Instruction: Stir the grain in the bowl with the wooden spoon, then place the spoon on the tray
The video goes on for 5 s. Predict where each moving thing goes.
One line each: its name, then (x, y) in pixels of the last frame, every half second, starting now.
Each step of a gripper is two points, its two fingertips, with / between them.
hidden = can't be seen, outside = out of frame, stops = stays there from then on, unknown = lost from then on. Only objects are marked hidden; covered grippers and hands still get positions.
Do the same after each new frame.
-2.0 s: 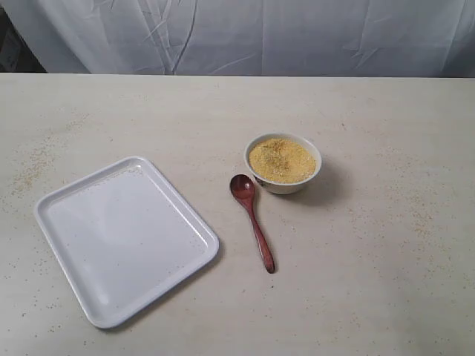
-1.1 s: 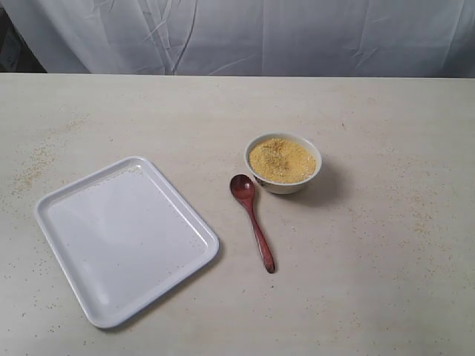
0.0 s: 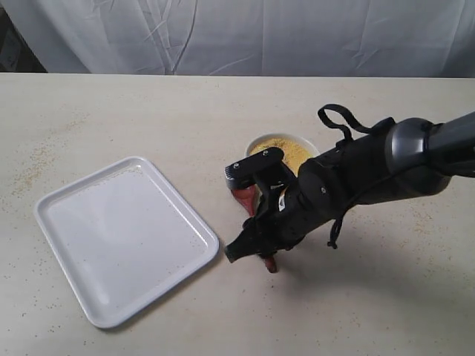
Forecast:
dark red wooden spoon: (252, 220) (256, 222) (272, 176) (296, 172) (321, 169) (319, 162) (335, 145) (321, 140) (314, 155) (306, 159) (318, 144)
robot's right gripper: (248, 249)/(269, 235) (261, 241)/(269, 235) (354, 126)/(363, 116) (349, 174)/(353, 164) (338, 182)/(342, 172) (337, 177)/(339, 167) (355, 156)/(358, 145) (330, 150)/(332, 139) (331, 165)/(333, 155) (322, 172)/(323, 162) (337, 156)/(339, 145)

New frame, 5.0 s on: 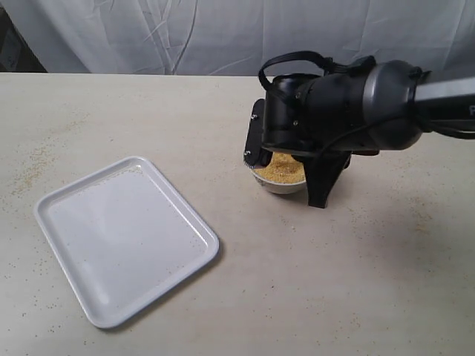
dark red wooden spoon: (318, 144) (326, 139) (324, 160) (317, 161) (324, 147) (303, 151) (238, 181) (174, 211) (148, 223) stops
robot's right gripper: (337, 156)/(339, 145) (337, 149)/(339, 138) (343, 170)/(345, 160) (333, 178)/(334, 168) (339, 161)/(341, 150) (341, 152)/(343, 141) (188, 189)/(196, 182) (140, 246)/(157, 230) (157, 86)/(164, 79) (379, 248)/(384, 239) (445, 238)/(452, 233)

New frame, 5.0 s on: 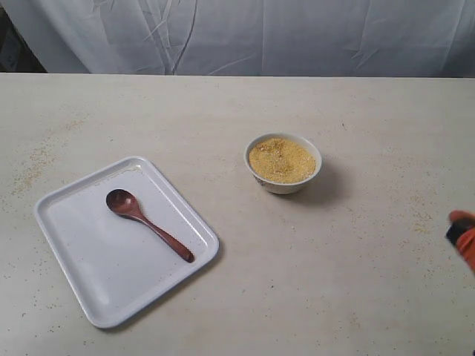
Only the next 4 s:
robot's right gripper: (445, 238)/(452, 233) outside stops

